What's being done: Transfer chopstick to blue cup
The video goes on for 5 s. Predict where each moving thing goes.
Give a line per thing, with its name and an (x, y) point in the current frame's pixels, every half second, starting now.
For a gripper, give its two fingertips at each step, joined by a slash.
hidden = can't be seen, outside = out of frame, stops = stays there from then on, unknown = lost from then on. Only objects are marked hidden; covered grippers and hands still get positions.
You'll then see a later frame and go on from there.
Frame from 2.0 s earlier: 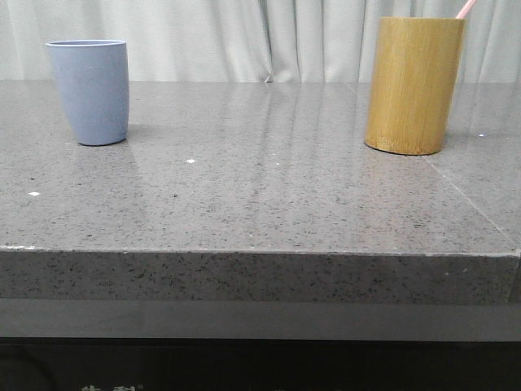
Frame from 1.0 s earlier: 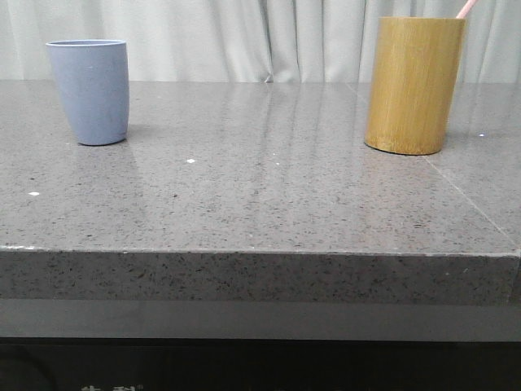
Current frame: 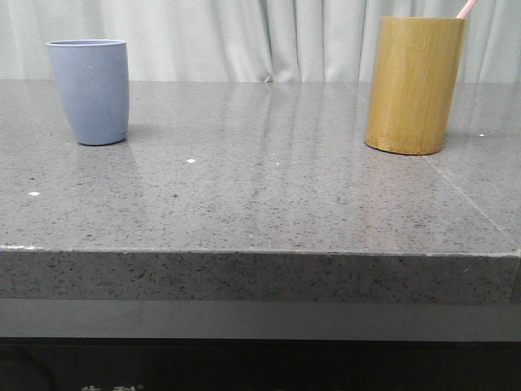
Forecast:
blue cup: (92, 91) (92, 91) (92, 91) (92, 91) (94, 90) (96, 89) (165, 76) (213, 79) (244, 93) stops
black gripper: outside outside outside outside outside (60, 65)/(72, 63) (128, 51)/(140, 49) (177, 55)/(189, 52) (209, 68)/(220, 66) (208, 60)/(246, 59) outside

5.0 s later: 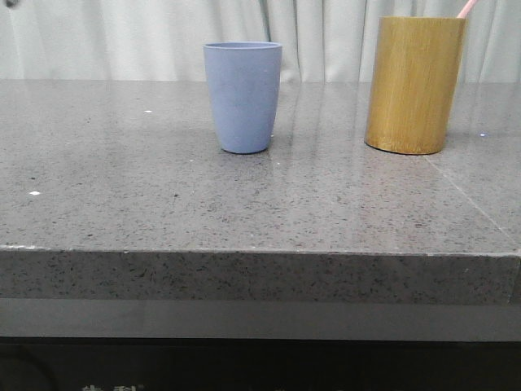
pink chopstick: (440, 49) (440, 49) (441, 43) (442, 35) (443, 27) hidden hidden (243, 22) (243, 34) (272, 47) (272, 47)

